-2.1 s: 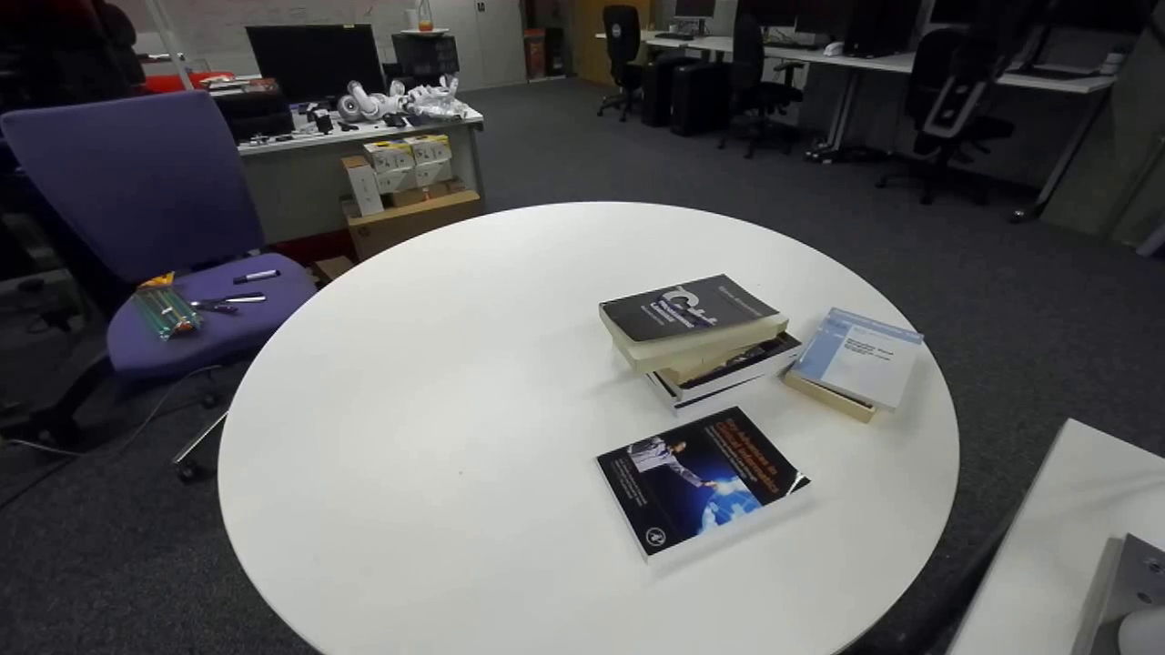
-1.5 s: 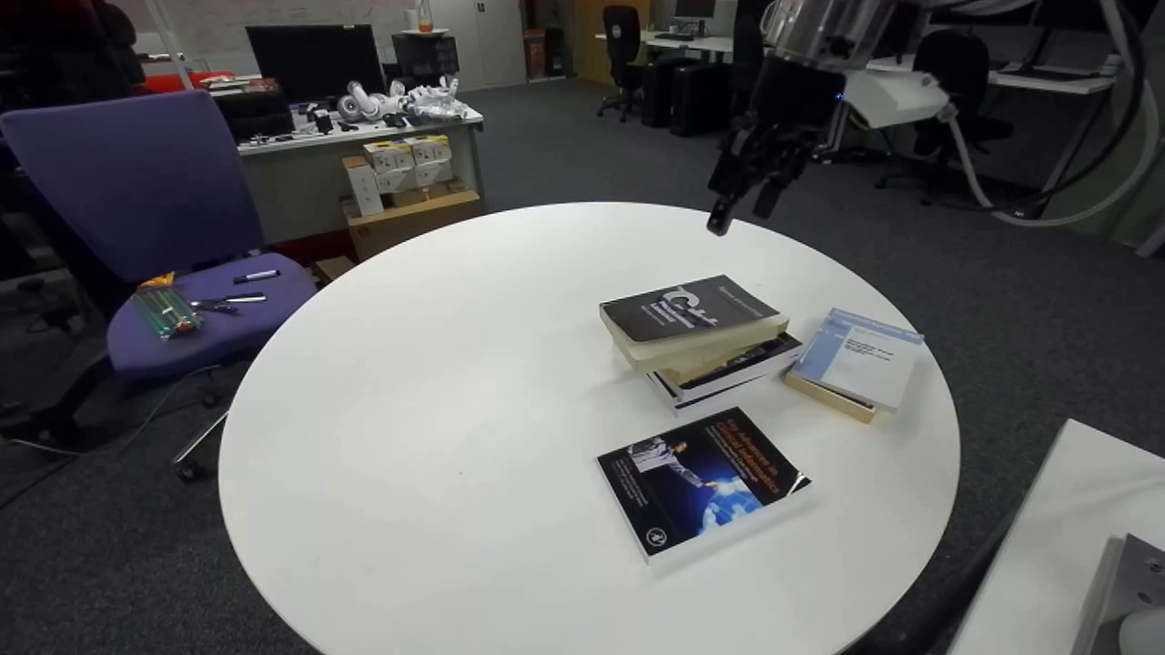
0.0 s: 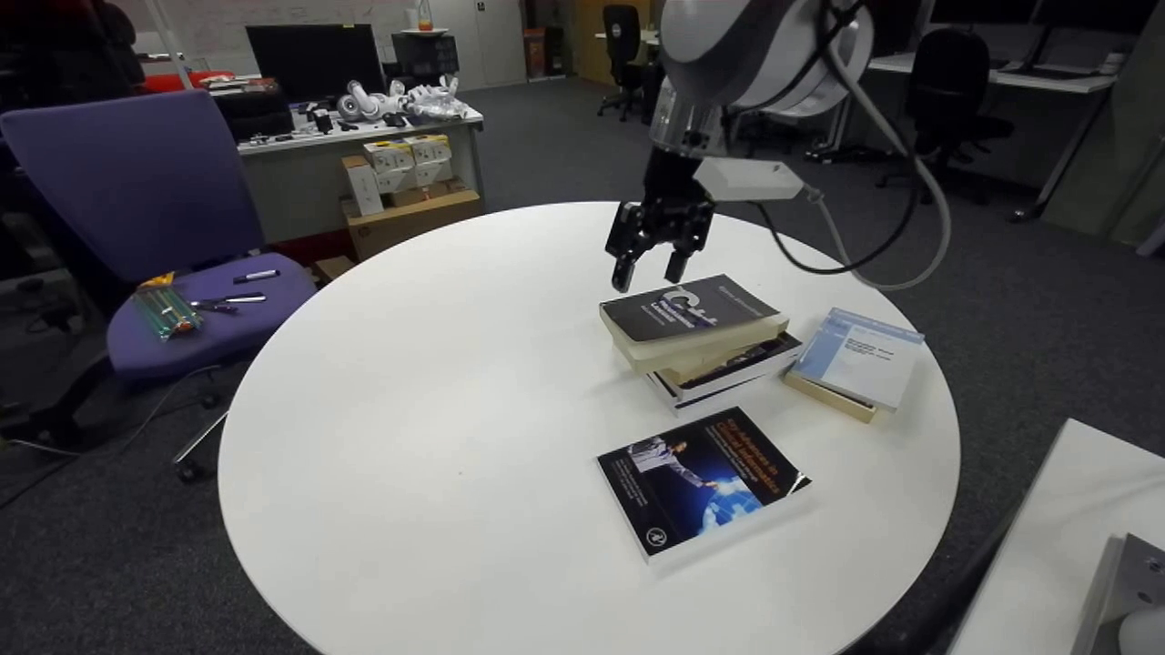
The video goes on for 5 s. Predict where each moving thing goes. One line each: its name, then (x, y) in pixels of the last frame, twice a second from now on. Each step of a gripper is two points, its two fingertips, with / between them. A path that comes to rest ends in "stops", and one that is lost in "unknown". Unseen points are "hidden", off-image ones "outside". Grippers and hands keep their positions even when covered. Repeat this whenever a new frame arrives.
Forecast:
gripper: (670, 281)/(622, 290) (604, 321)/(552, 325) (593, 354)/(541, 361) (623, 349)/(572, 362) (651, 344)/(599, 357) (649, 327)/(598, 341) (627, 239)/(575, 246) (639, 207)/(588, 210) (693, 221)/(647, 224) (698, 253)/(655, 261) (719, 278)/(678, 289)

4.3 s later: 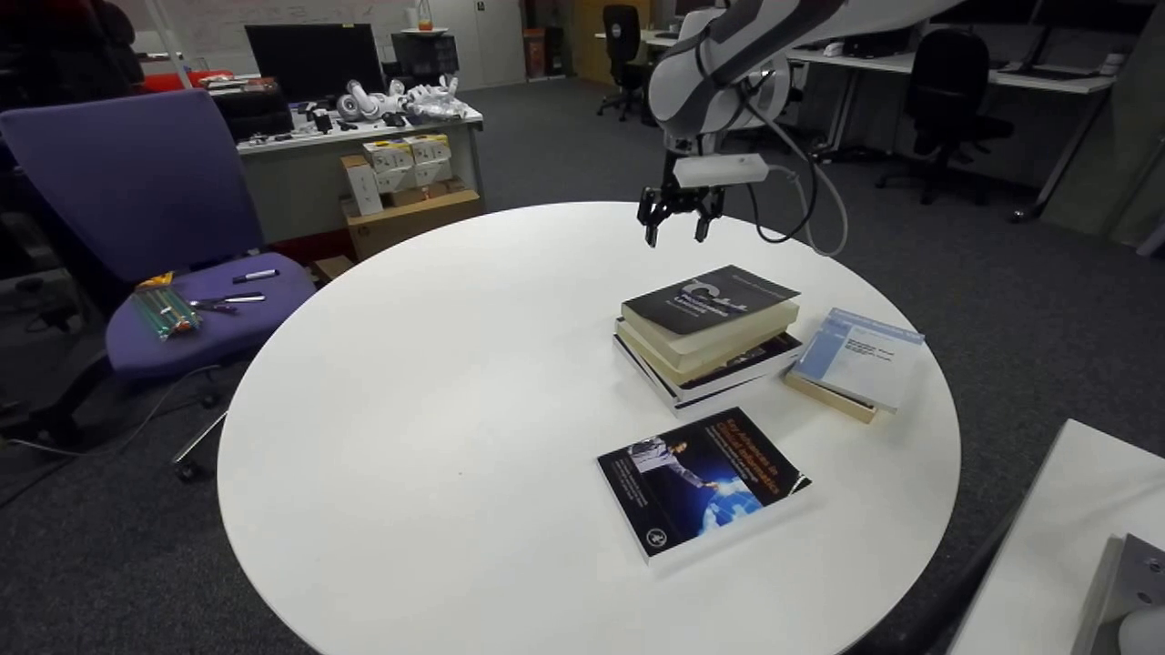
gripper: (698, 241)/(654, 247) (707, 262)/(666, 273) (716, 284)/(674, 292) (696, 253)/(654, 261) (654, 245)/(609, 255) (676, 332)/(630, 371) (682, 334)/(636, 374) (692, 352)/(663, 401) (699, 405)/(696, 465) (711, 437)/(725, 500) (711, 441)/(732, 504)

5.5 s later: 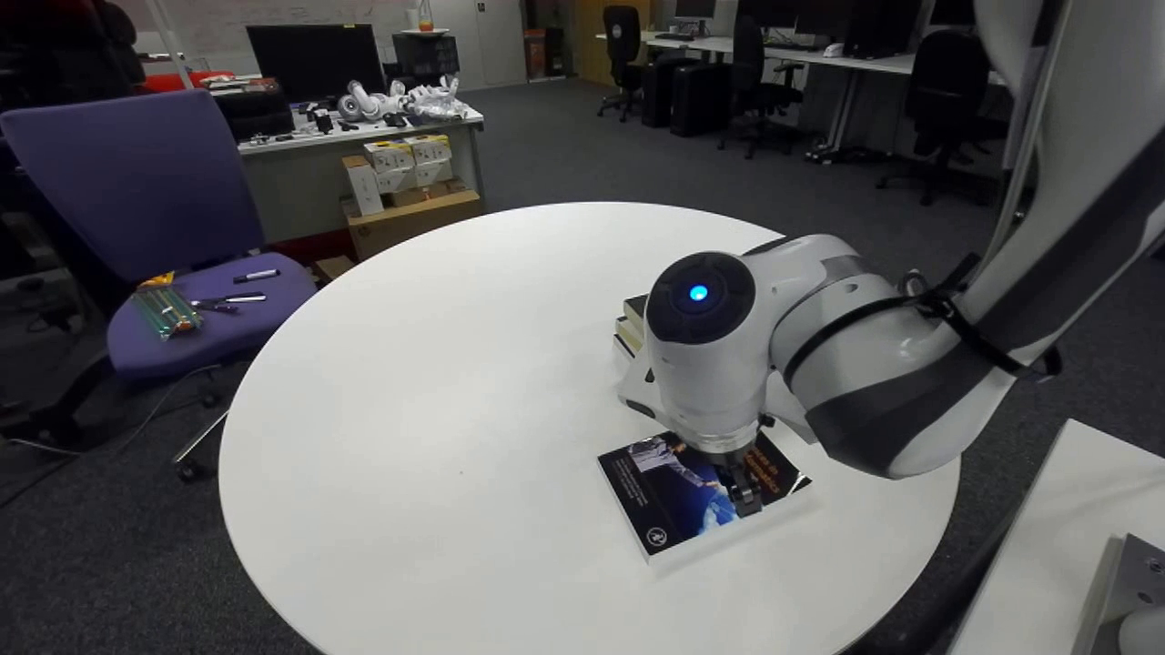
black book with blue globe cover: (703, 482) (703, 482) (703, 482) (702, 481) (701, 479) (700, 479) (699, 479) (690, 498) stops
gripper: (704, 434)/(735, 498) (723, 479)/(758, 547) (725, 483)/(759, 552) (720, 476)/(751, 544) (719, 475)/(739, 523) (723, 479)/(727, 489) (723, 481)/(723, 481) (715, 498)/(715, 498) (709, 489)/(709, 489) (697, 452)/(697, 452) (699, 444)/(701, 466)

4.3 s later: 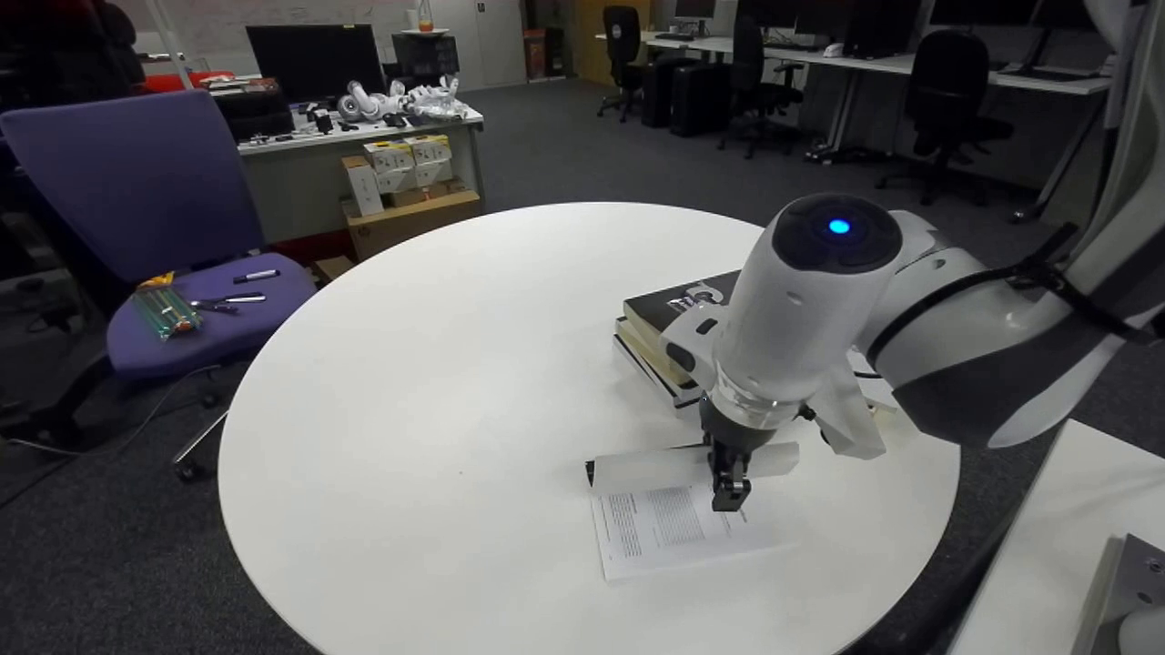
black book with blue globe cover: (688, 504) (688, 505) (688, 506) (688, 506) (685, 504) (668, 491) (666, 489) (663, 488) (648, 478) (629, 461) (623, 453)
gripper: (704, 469)/(704, 469) (690, 438)/(690, 441) (715, 465)/(723, 510) (733, 504)/(753, 580) (742, 494)/(764, 569) (735, 447)/(747, 490) (733, 444)/(753, 515) (728, 450)/(747, 521) (697, 454)/(711, 499) (678, 477)/(681, 485) (670, 476)/(670, 477)

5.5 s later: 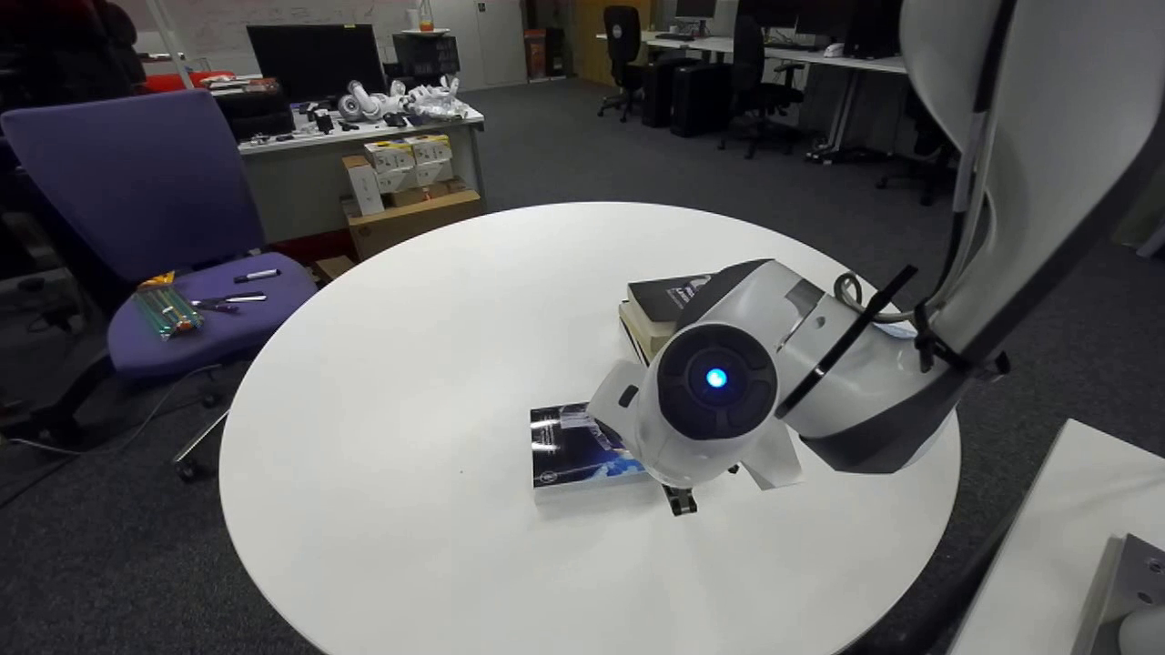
gripper: (660, 469)/(661, 470) (656, 459)/(657, 462) (661, 425)/(667, 469) (667, 393)/(668, 459) (661, 408)/(660, 475) (667, 420)/(667, 487) (669, 416)/(670, 482) (668, 411)/(669, 477) (665, 386)/(666, 451) stops

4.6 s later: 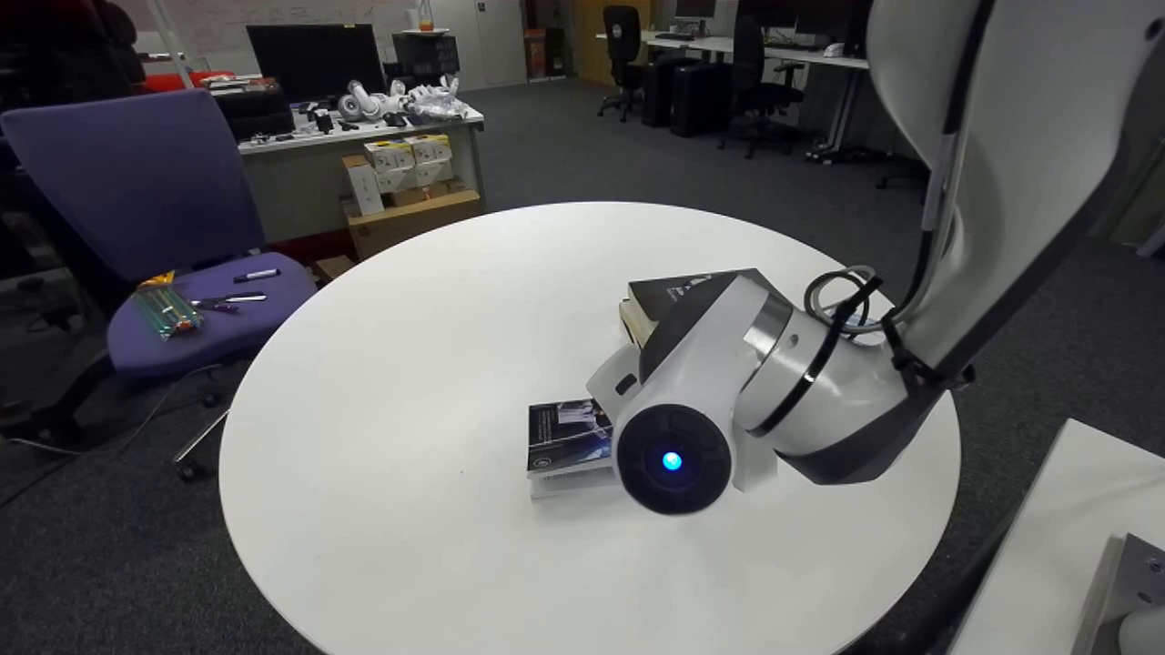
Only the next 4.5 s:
black book with blue globe cover: (615, 442) (615, 442) (615, 440) (614, 439) (610, 438) (607, 438) (604, 438) (597, 434) (590, 429) (588, 426)
gripper: (666, 381)/(666, 446) (668, 381)/(668, 446) (670, 374)/(669, 438) (665, 367)/(663, 431) (658, 357)/(654, 422) (655, 359)/(651, 423) (662, 377)/(661, 441) (656, 383)/(653, 446) (643, 374)/(634, 435) (638, 384)/(631, 426)

